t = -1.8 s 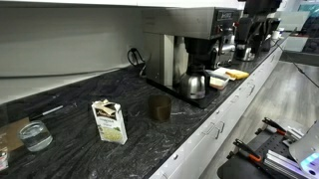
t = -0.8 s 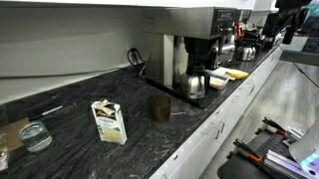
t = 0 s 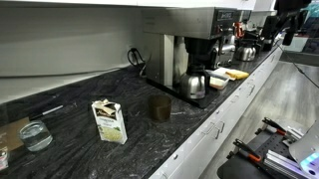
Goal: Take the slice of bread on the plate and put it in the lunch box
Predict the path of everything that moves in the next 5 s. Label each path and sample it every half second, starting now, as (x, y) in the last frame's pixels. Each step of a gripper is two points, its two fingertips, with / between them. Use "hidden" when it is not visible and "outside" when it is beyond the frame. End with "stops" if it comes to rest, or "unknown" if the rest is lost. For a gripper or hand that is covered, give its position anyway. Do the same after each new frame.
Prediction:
gripper: (284, 45)/(267, 51) (295, 45)/(272, 47) (297, 51)/(273, 51) (297, 51)/(273, 50) (279, 52)/(259, 47) (275, 53)/(257, 47) (274, 53)/(256, 47) (266, 57)/(253, 47) (261, 61)/(249, 51) (261, 61)/(250, 51) (258, 62)/(250, 51)

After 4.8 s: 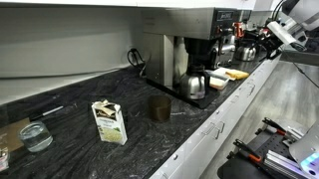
gripper: (260, 61)/(250, 50) (252, 68)/(246, 56) (251, 70)/(245, 58) (251, 70)/(245, 59) (254, 71)/(249, 59) (245, 77)/(242, 66) (241, 84)/(238, 73) (242, 82)/(239, 71) (241, 80)/(239, 69) (240, 78)/(237, 67) (238, 79)/(236, 71)

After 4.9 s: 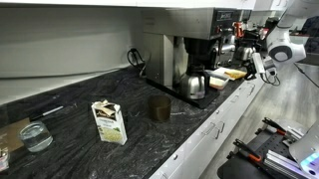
slice of bread: (235, 74) (236, 74) (239, 74) (239, 75) (239, 74) (239, 73) (239, 72) (239, 66) (240, 57) (234, 57) (226, 61)
gripper: (239, 79)/(236, 69) (239, 77)/(238, 73) (242, 77)/(241, 75) (244, 78)/(243, 75) (239, 78)/(238, 75) (236, 77)/(235, 74) (240, 75)/(239, 73) (244, 66)/(243, 63) (246, 58)/(245, 55) (239, 53)/(238, 49) (230, 59)/(229, 55)

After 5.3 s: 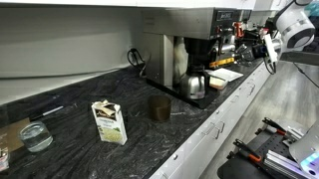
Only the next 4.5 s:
slice of bread: (222, 62) (220, 68) (219, 71) (218, 72) (218, 72) (218, 73) (221, 75) stops
gripper: (228, 64)/(227, 60) (225, 70)/(224, 67) (222, 73)/(220, 70) (219, 74)/(218, 71) (218, 74)/(217, 70) (219, 75)/(217, 69) (221, 77)/(217, 68) (223, 77)/(217, 66) (219, 76)/(212, 65) (226, 78)/(217, 69)

